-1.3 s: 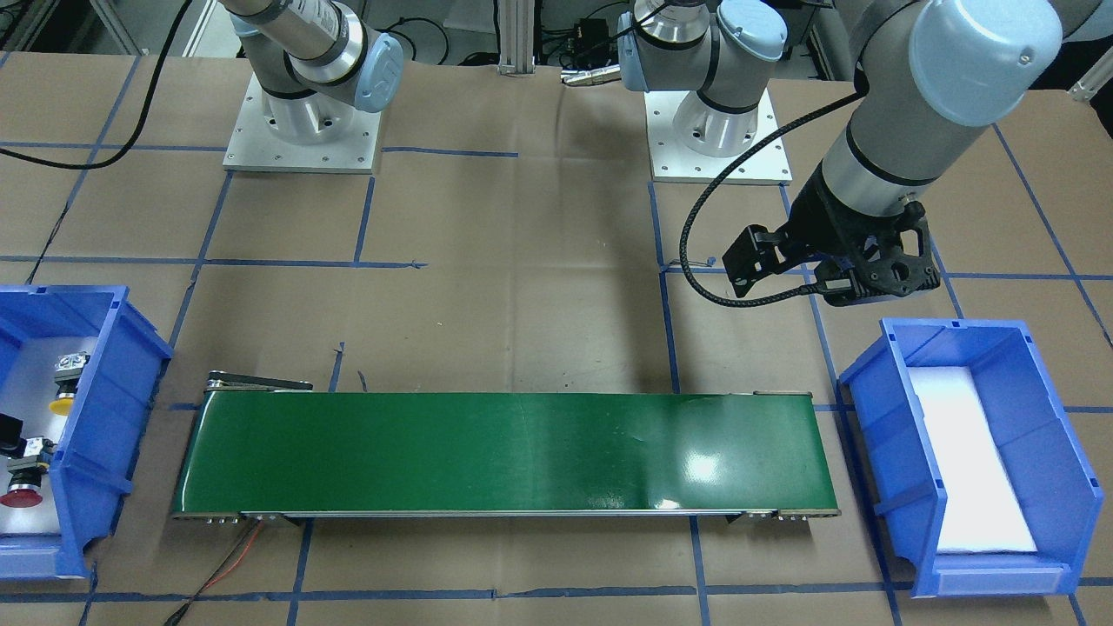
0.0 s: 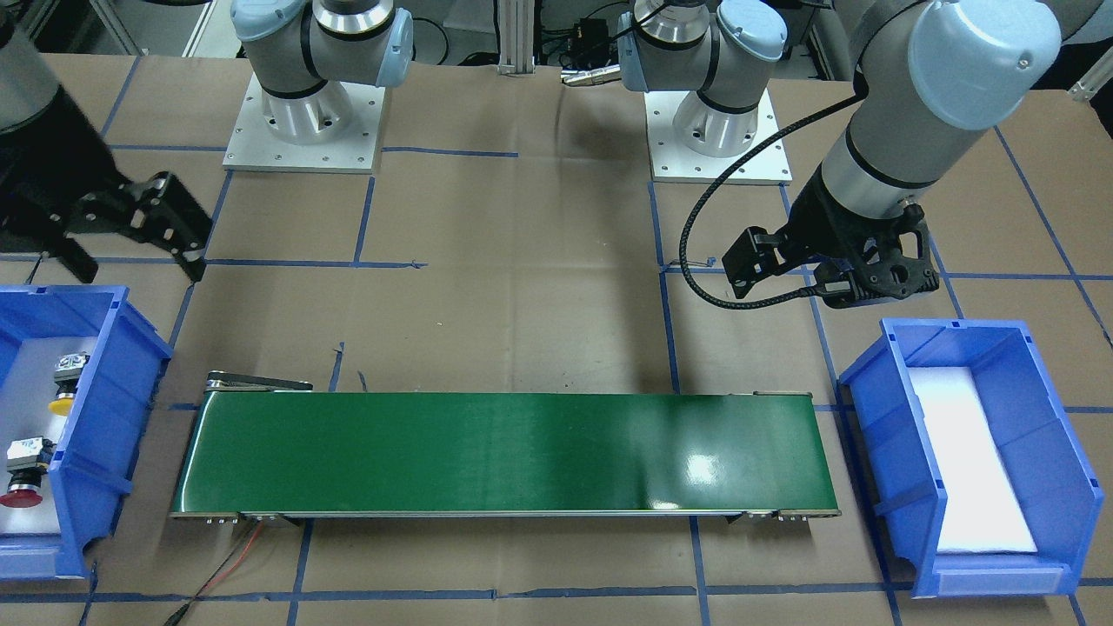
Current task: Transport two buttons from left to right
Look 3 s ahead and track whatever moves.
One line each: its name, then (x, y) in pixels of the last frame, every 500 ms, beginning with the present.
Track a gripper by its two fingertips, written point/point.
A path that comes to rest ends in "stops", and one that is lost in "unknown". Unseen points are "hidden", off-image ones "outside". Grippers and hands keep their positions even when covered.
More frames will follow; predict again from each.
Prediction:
robot's right gripper: (198, 275)/(97, 276) (294, 232)/(205, 233) (313, 207)/(221, 211) (325, 202)/(234, 208) stops

